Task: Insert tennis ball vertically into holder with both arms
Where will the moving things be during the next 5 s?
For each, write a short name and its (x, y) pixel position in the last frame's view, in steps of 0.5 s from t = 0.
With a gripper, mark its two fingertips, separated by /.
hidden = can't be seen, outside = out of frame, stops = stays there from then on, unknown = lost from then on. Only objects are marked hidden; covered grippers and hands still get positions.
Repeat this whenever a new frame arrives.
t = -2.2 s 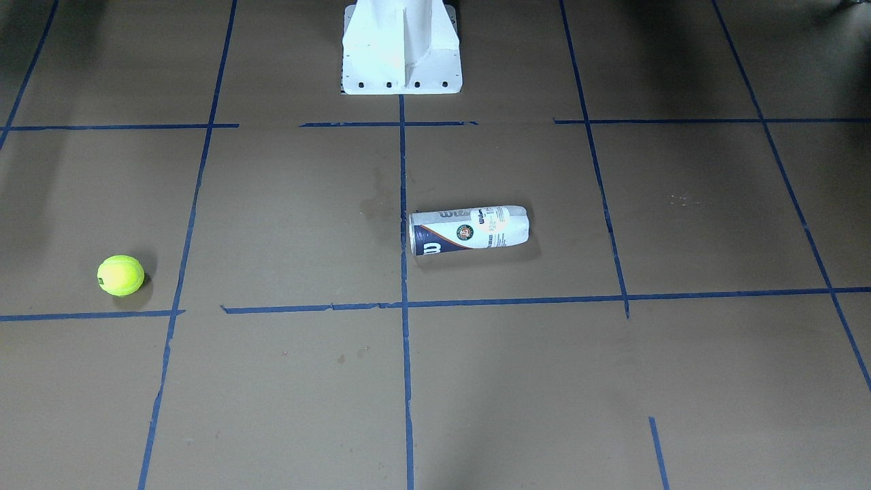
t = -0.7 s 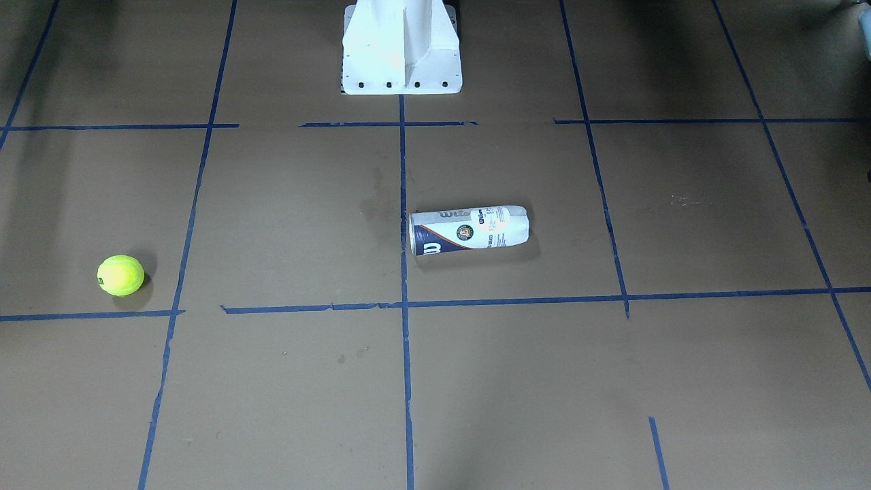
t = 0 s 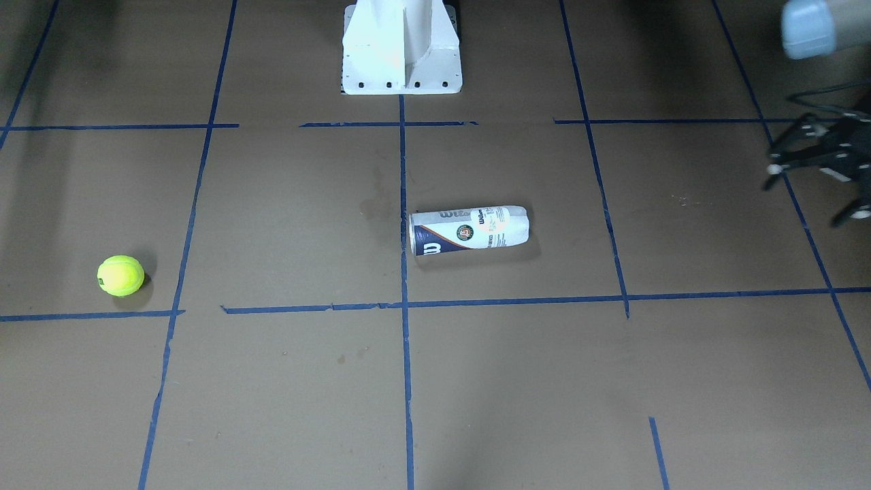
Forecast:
robot's left gripper: (824, 225)/(761, 190) (644, 224)/(601, 176) (502, 201)/(477, 152) (449, 226)/(429, 177) (429, 224)/(416, 181) (433, 236)/(422, 194) (433, 242)/(422, 200) (428, 246)/(417, 205) (427, 247)/(417, 207) stops

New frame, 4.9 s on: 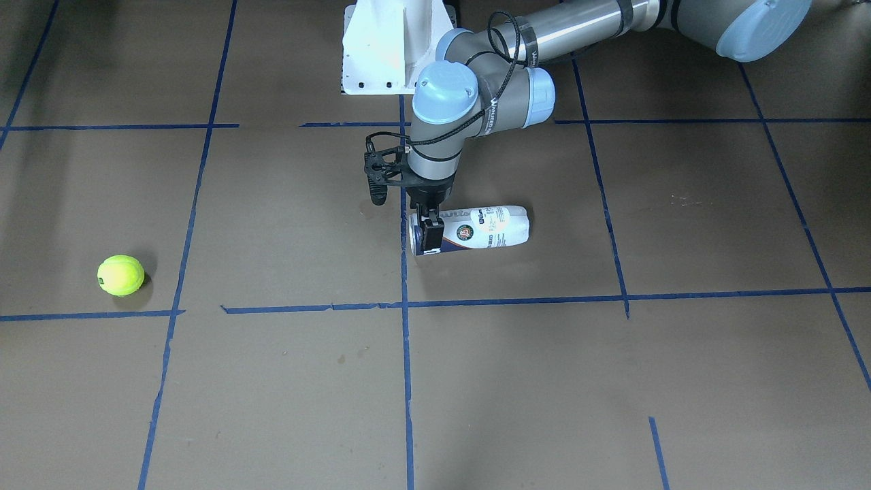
white and blue tennis ball can: (470, 230) (470, 230) (463, 225) (454, 218) (431, 200) (400, 172) (367, 134) (381, 138) (395, 155) (408, 181) (405, 177)
robot's left gripper: (426, 250)/(416, 211) (426, 257)/(417, 219) (426, 257)/(418, 223) (416, 248)/(410, 220) (384, 214)/(375, 184) (354, 179)/(338, 145) (339, 136)/(323, 97) (360, 125)/(348, 86) (386, 152)/(375, 115) (402, 179)/(390, 143) (393, 168)/(382, 134)

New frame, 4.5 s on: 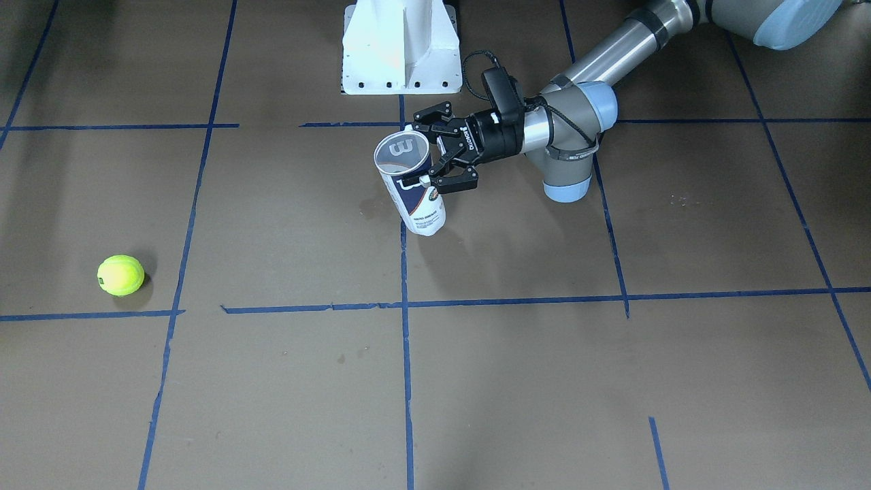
white and blue tennis ball can: (410, 184) (405, 176) (400, 169) stops
robot's left gripper: (402, 179)/(390, 144) (392, 167)/(382, 133) stops
robot's right gripper: outside outside outside outside (40, 234)/outside (86, 240)/(20, 259) (104, 250)/(41, 268) (120, 256)/(60, 273) (133, 267)/(76, 285) (143, 269)/(89, 287) (149, 267)/(96, 286)

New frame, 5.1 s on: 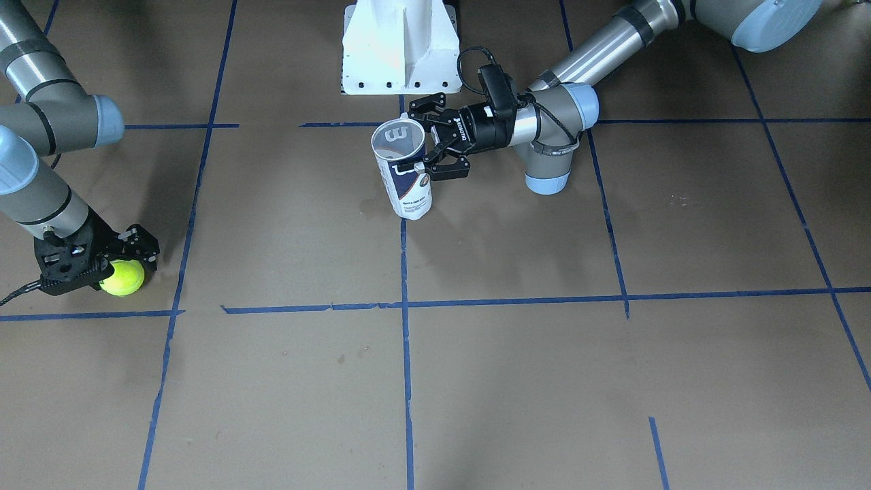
yellow tennis ball: (121, 275) (128, 266) (175, 232) (243, 185) (312, 142) (365, 114) (378, 117) (390, 120) (391, 124) (392, 129) (393, 134)
robot's right gripper: (149, 267)/(96, 286) (146, 268)/(108, 282) (159, 224)/(118, 238) (252, 185)/(208, 193) (362, 131)/(318, 136) (414, 106)/(370, 110) (417, 116)/(373, 118) (416, 122)/(373, 123) (423, 120)/(368, 122) (427, 113)/(366, 117) (373, 138)/(308, 144)

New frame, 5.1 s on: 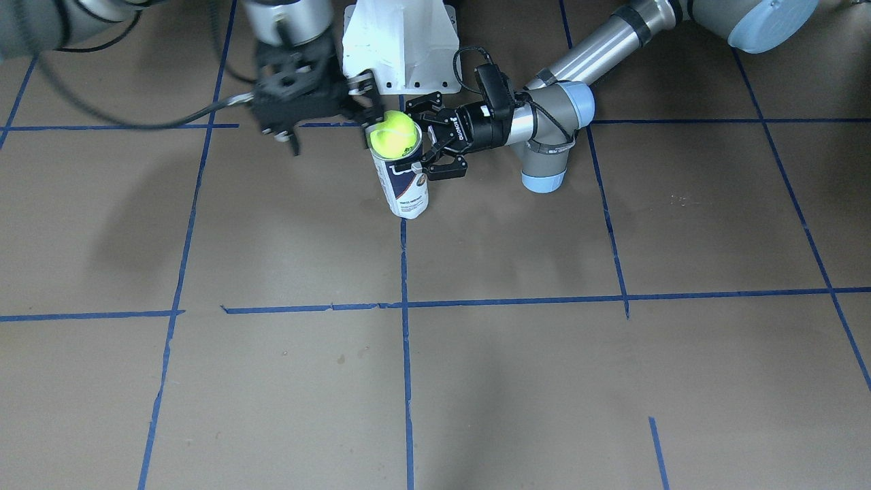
yellow tennis ball: (393, 135) (397, 138) (400, 142) (403, 145) stops
robot's left gripper: (394, 165)/(382, 130) (395, 167)/(383, 131) (396, 168)/(384, 132) (405, 178)/(390, 140) stops
robot's right gripper: (359, 143)/(293, 151) (172, 207)/(93, 225) (42, 263)/outside outside outside outside outside outside outside stops

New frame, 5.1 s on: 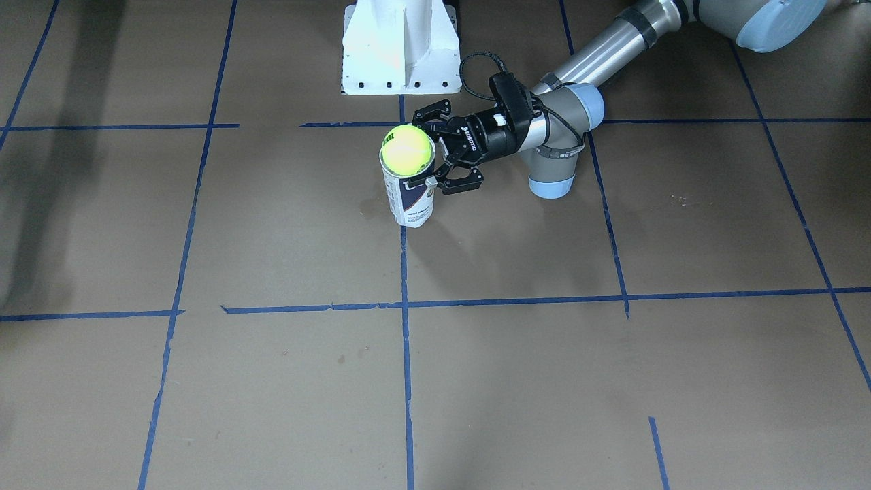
yellow tennis ball: hidden hidden hidden hidden hidden hidden hidden (143, 163) (211, 142) (284, 120) (340, 102)
robot's right gripper: outside outside outside outside outside outside (18, 232)/outside (161, 154)/(112, 167) (291, 107)/(244, 117) (351, 90)/(305, 98) (386, 95)/(340, 101)

